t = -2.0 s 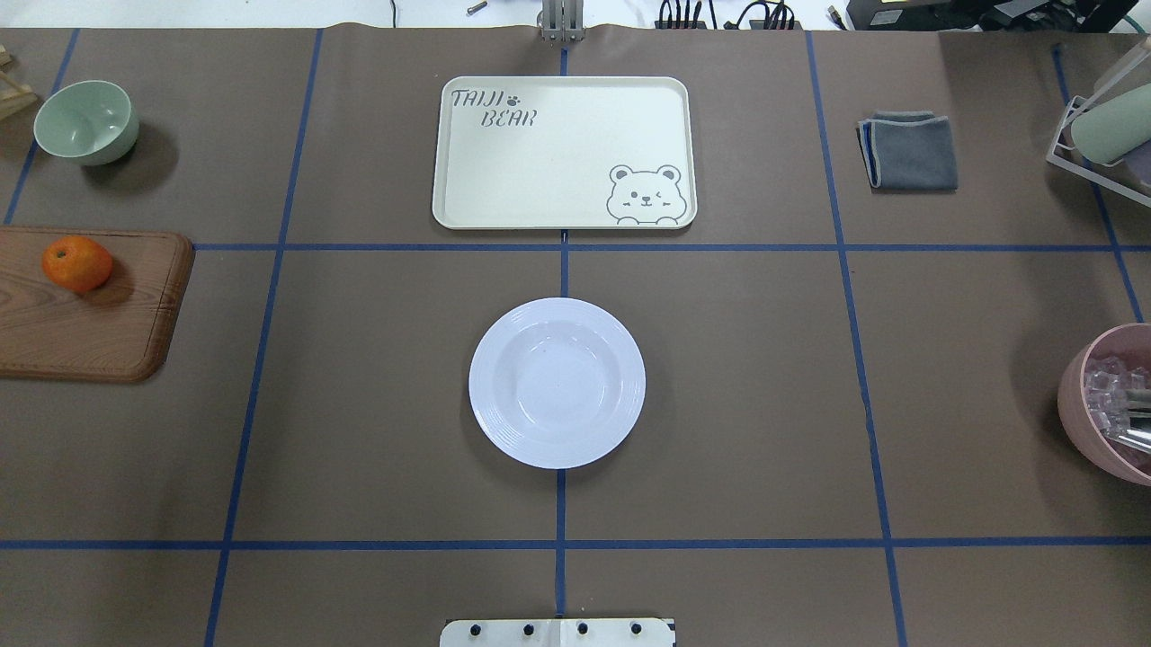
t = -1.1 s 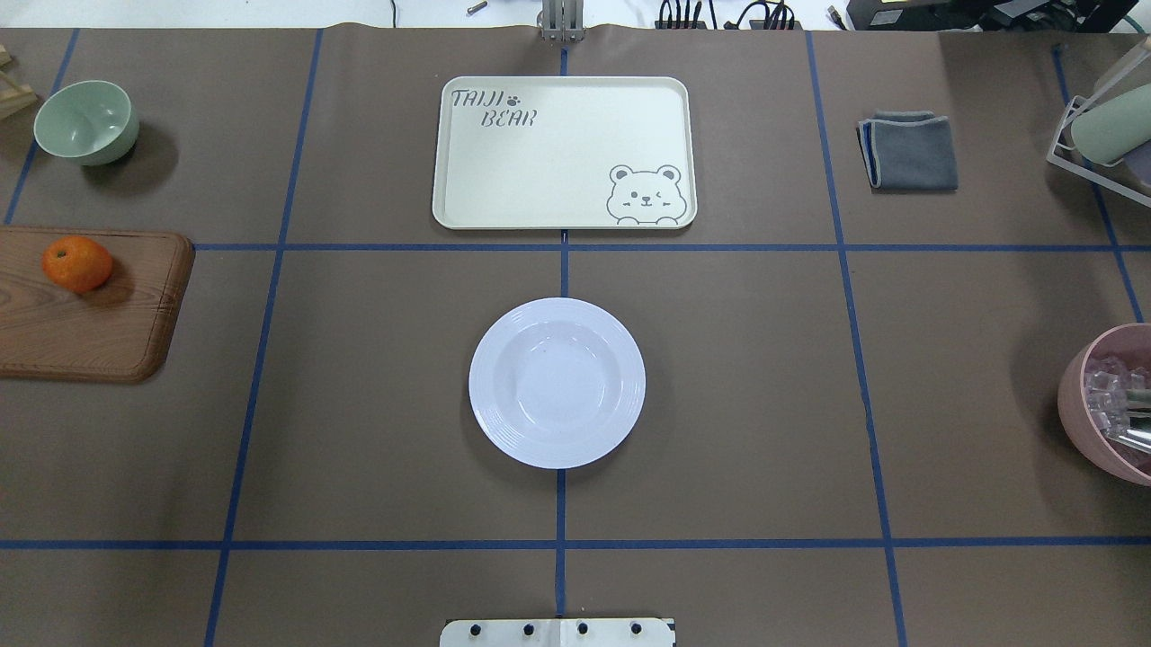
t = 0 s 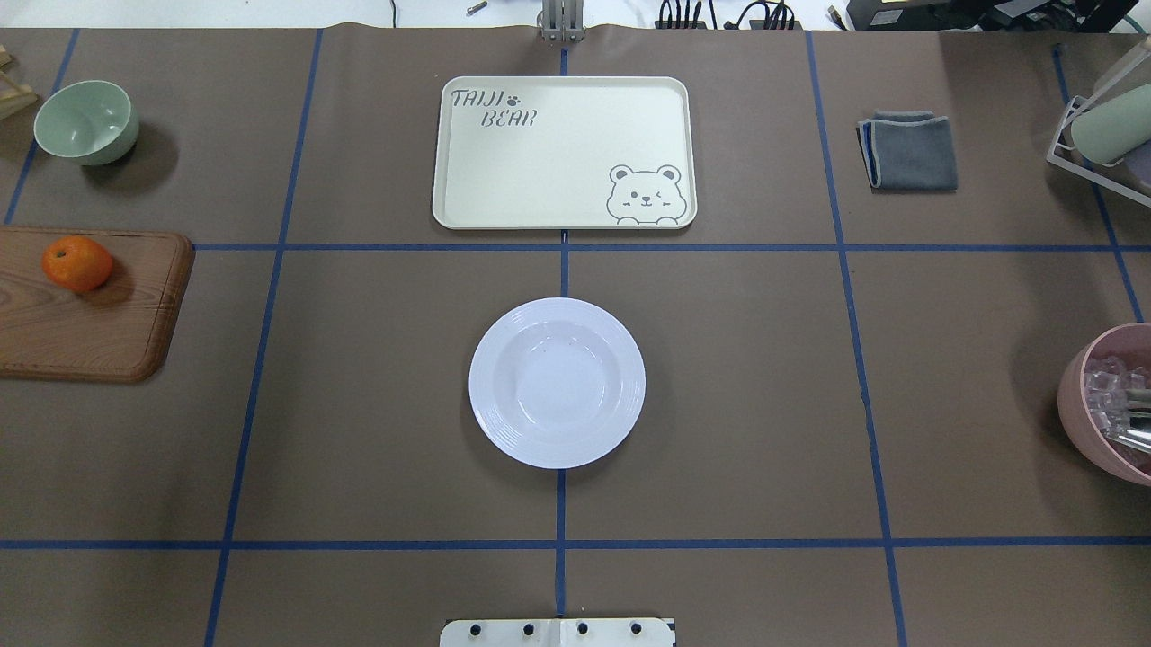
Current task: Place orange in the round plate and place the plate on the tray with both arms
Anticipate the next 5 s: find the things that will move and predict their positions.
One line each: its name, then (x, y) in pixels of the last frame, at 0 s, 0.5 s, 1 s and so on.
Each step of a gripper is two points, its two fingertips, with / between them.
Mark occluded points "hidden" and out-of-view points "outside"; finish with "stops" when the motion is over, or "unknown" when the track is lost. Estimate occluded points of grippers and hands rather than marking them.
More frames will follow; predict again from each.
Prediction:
orange: (77, 262) (77, 262) (77, 262) (77, 262) (77, 262) (81, 262) (87, 261) (130, 239) (277, 217) (424, 289) (508, 360)
robot's left gripper: outside outside outside outside/(67, 229) (35, 241)/(101, 240) (39, 255)/(105, 255) (59, 270)/(120, 272) (112, 242)/(163, 242) (263, 223)/(320, 216) (421, 308)/(478, 294) (492, 374)/(544, 361)

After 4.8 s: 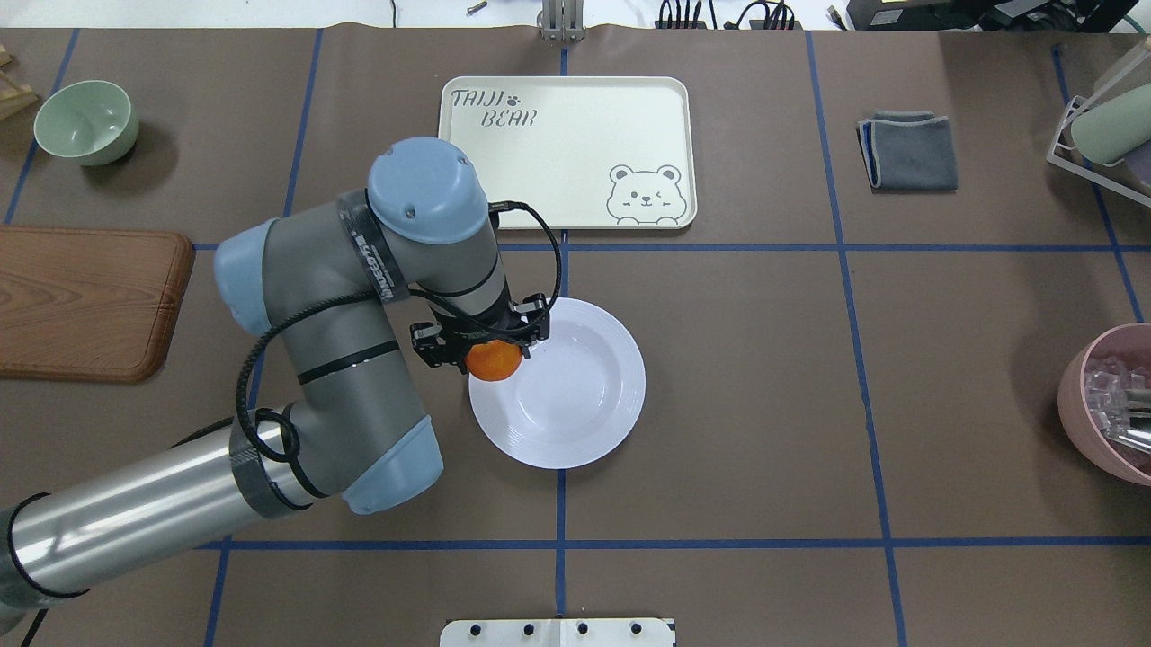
orange: (493, 354) (536, 370) (545, 373) stops
robot's left gripper: (469, 364)/(524, 351) (515, 382)/(565, 370) (521, 383)/(572, 370) (516, 375)/(583, 359) (414, 265)/(485, 259) (223, 153)/(299, 151) (22, 89)/(105, 100) outside/(64, 102) outside/(55, 106) stops
robot's right gripper: outside outside outside outside outside (908, 214)/(971, 224) (695, 252)/(754, 272) (640, 284)/(688, 312) (616, 311)/(661, 340) (600, 334)/(643, 364) (597, 344)/(641, 374)

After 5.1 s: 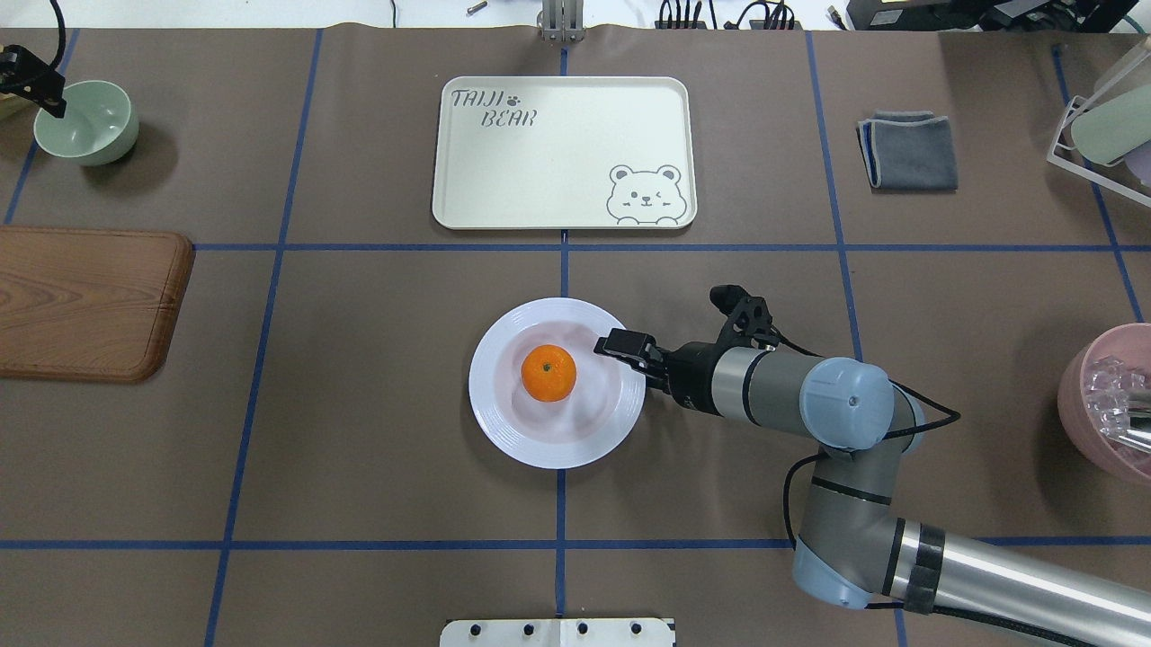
orange: (549, 374) (549, 374) (543, 371) (533, 367) (523, 363) (516, 354) (507, 323) (498, 283) (519, 180) (535, 143) (550, 110)
white round plate: (558, 383) (558, 383) (552, 380) (542, 376) (532, 372) (526, 366) (518, 351) (512, 308) (528, 203) (539, 163) (550, 127)
robot's right gripper: (596, 347)/(639, 378) (591, 353)/(631, 386) (586, 359)/(624, 393) (580, 362)/(619, 396) (576, 369)/(593, 384) (573, 365)/(582, 374) (570, 357)/(573, 361) (565, 321)/(568, 325) (579, 221)/(582, 225) (590, 154)/(593, 159) (589, 149)/(591, 154)

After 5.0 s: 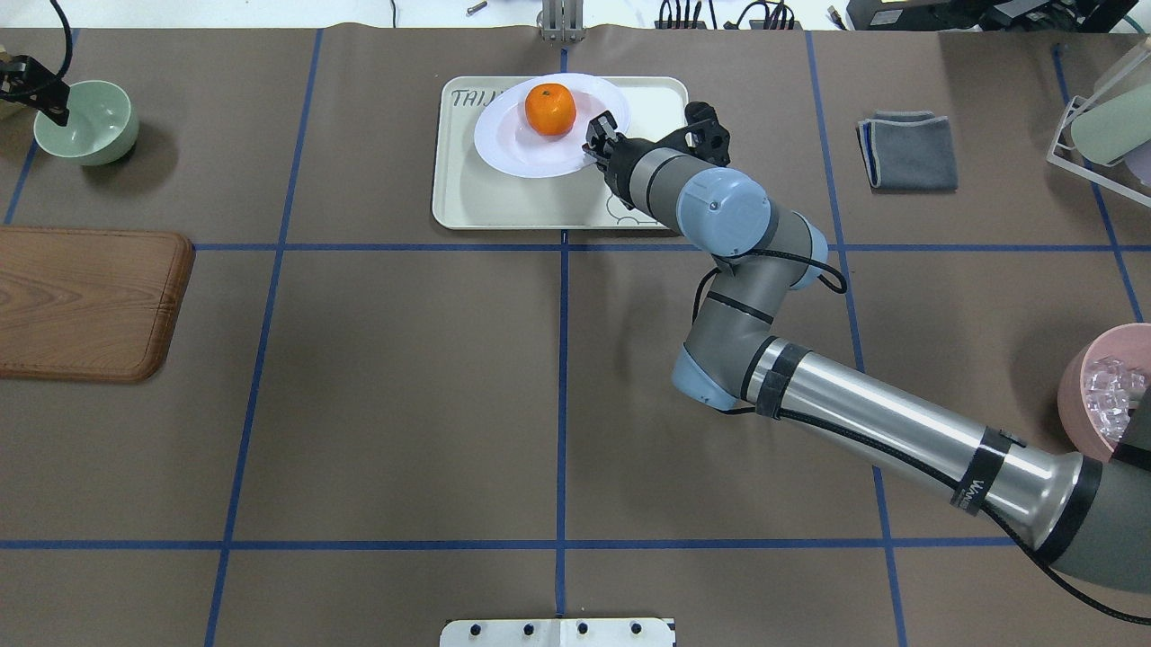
white round plate: (550, 126) (552, 137) (553, 142) stops
robot's left gripper: outside/(62, 120) outside/(62, 120) outside/(62, 118) outside/(63, 116) outside/(46, 132) outside outside outside outside stops
robot's right gripper: (589, 149)/(591, 154) (588, 158)/(591, 163) (590, 168)/(607, 195) (634, 186)/(682, 226) (801, 184)/(869, 207) (1026, 203)/(1110, 194) outside outside outside outside outside

